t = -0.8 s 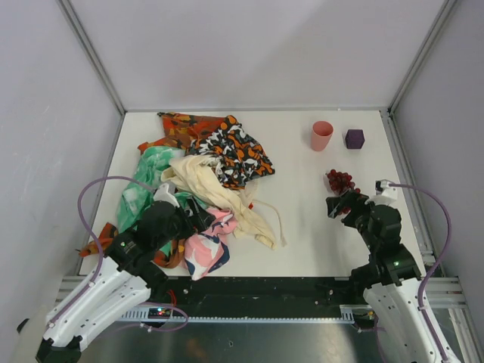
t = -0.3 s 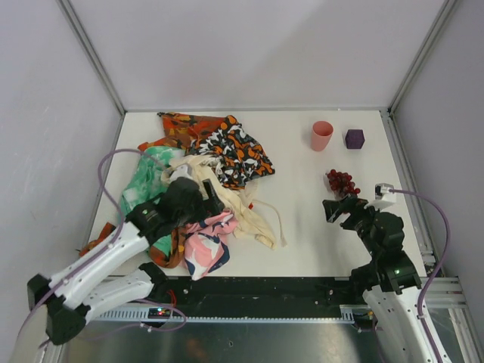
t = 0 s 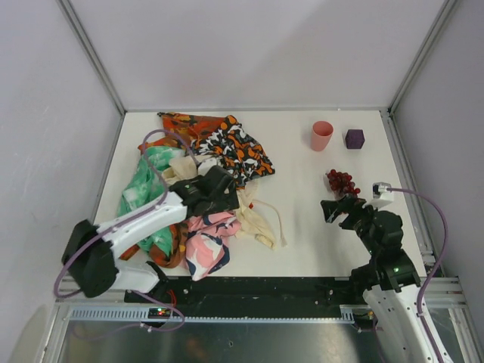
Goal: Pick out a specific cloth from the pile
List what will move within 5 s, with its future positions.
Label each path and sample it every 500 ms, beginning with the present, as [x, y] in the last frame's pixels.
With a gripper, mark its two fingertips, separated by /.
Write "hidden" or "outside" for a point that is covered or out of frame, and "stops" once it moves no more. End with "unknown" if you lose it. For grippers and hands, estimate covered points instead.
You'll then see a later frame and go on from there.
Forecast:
orange drawstring cloth: [225, 200] [225, 200] [225, 200] [225, 200] [225, 200] [223, 199] [232, 197] [265, 201] [298, 193] [288, 185] [280, 200]
pink and navy patterned cloth: [209, 243] [211, 242] [215, 218] [200, 195] [180, 182] [178, 179] [183, 178] [190, 181] [192, 186] [194, 187] [197, 188]
cream cloth: [216, 194] [216, 191] [214, 171] [201, 150] [188, 139] [186, 138] [189, 139] [197, 145] [202, 148] [197, 147] [188, 147]
green tie-dye cloth: [150, 194] [159, 195] [156, 205] [143, 209] [132, 207] [134, 207] [139, 208] [142, 208] [143, 210] [144, 214] [138, 209]
orange and brown camouflage cloth: [156, 191] [156, 192] [158, 203] [152, 209] [145, 208] [144, 209] [148, 211] [153, 212] [157, 212] stops
black, orange and white patterned cloth: [235, 152] [235, 151] [233, 145] [227, 140] [219, 138] [218, 137] [220, 137] [224, 137] stops
left gripper: [237, 201]/[228, 210] [229, 209]/[219, 213] [202, 175]/[192, 180] [169, 148]/[160, 154] [154, 137]/[145, 143] [158, 133]/[150, 138] [165, 139]/[156, 146] [170, 151]/[162, 158] [165, 156]/[156, 163] [167, 152]/[157, 163] [184, 159]/[171, 174]
right gripper: [327, 221]/[343, 228] [325, 221]/[341, 228] [313, 223]/[330, 226] [285, 223]/[303, 223] [242, 209]/[258, 209] [219, 193]/[229, 194] [231, 180]/[236, 182] [277, 161]/[281, 165] [318, 135]/[321, 140] [312, 140]/[315, 145] [300, 173]/[303, 178]

